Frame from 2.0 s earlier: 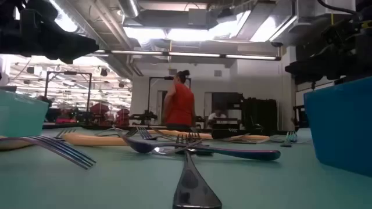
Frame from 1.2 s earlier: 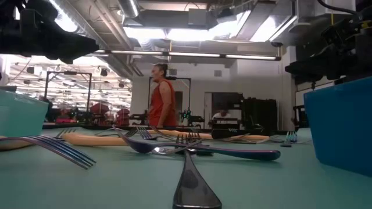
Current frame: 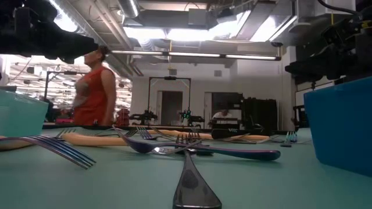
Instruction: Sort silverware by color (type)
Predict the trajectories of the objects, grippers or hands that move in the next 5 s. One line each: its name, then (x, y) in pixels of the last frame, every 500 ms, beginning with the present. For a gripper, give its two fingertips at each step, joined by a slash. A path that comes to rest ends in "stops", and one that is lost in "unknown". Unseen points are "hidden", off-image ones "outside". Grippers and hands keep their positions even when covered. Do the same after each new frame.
robot's right gripper: (291, 68)/(286, 70) (290, 63)/(286, 67) (287, 54)/(284, 63) (292, 17)/(284, 35) (266, 32)/(263, 43) (244, 77)/(240, 79) (251, 127)/(244, 124) (252, 134)/(246, 132) (261, 137)/(253, 134) (260, 137)/(252, 134) (257, 133)/(250, 130)

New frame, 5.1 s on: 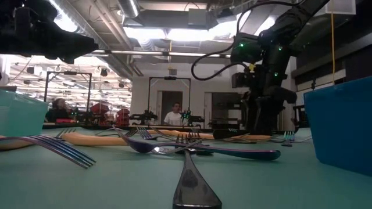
black-handled utensil: (253, 134) (253, 134) (253, 133) (252, 132) (248, 131) (246, 124) (246, 101) (246, 69) (280, 20) (327, 38) (351, 49)
robot's right gripper: (256, 132)/(249, 129) (251, 128)/(243, 128) (253, 135)/(242, 135) (248, 138)/(243, 137) (247, 138)/(245, 137) (247, 131)/(247, 131) (240, 105)/(240, 105) (250, 73)/(250, 73) (288, 27)/(288, 27) (329, 42)/(329, 42) (357, 53)/(357, 53)

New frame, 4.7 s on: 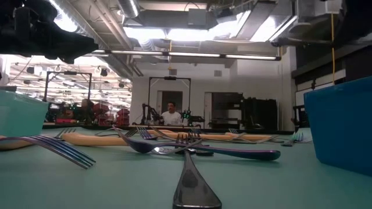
black-handled utensil: (337, 44) (360, 53) (362, 76) hidden hidden hidden hidden hidden hidden hidden hidden
robot's right gripper: (337, 46)/(337, 46) (364, 54)/(364, 54) outside outside outside outside outside outside outside outside outside

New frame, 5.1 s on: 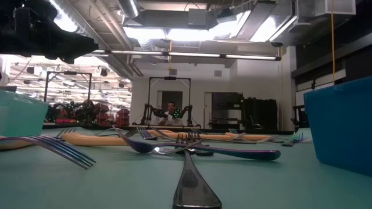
robot's right gripper: outside (371, 25)/(369, 29) (330, 41)/(329, 43) (308, 61)/(308, 62) (289, 69)/(290, 69) (287, 70)/(282, 71) (296, 96)/(287, 94) (289, 116)/(281, 114) (292, 132)/(283, 131) (298, 140)/(289, 140) (298, 145)/(291, 144)

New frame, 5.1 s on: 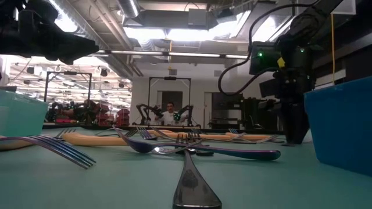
iridescent metal fork: (292, 140) (292, 140) (285, 137) (281, 118) (262, 91) (260, 59) (289, 34) (331, 6) (369, 31) hidden hidden
robot's right gripper: (297, 145)/(292, 145) (295, 145)/(295, 145) (286, 135)/(286, 135) (284, 117)/(284, 117) (264, 91)/(264, 91) (260, 63)/(260, 63) (277, 38)/(277, 38) (323, 1)/(323, 1) outside outside outside

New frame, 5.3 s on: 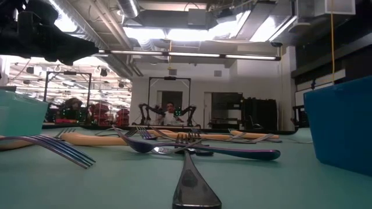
robot's left gripper: (99, 50)/(95, 47) (99, 50)/(95, 47) (99, 50)/(95, 47) (99, 50)/(95, 47) (99, 50)/(95, 47) (99, 51)/(95, 46) (100, 42)/(98, 35) (110, 37)/(110, 31) (144, 36)/(146, 31) (175, 65)/(178, 61) (175, 98)/(178, 96)
robot's right gripper: outside outside outside outside outside outside outside/(355, 0) outside (320, 35)/(320, 36) (291, 62)/(290, 62) (264, 75)/(263, 76)

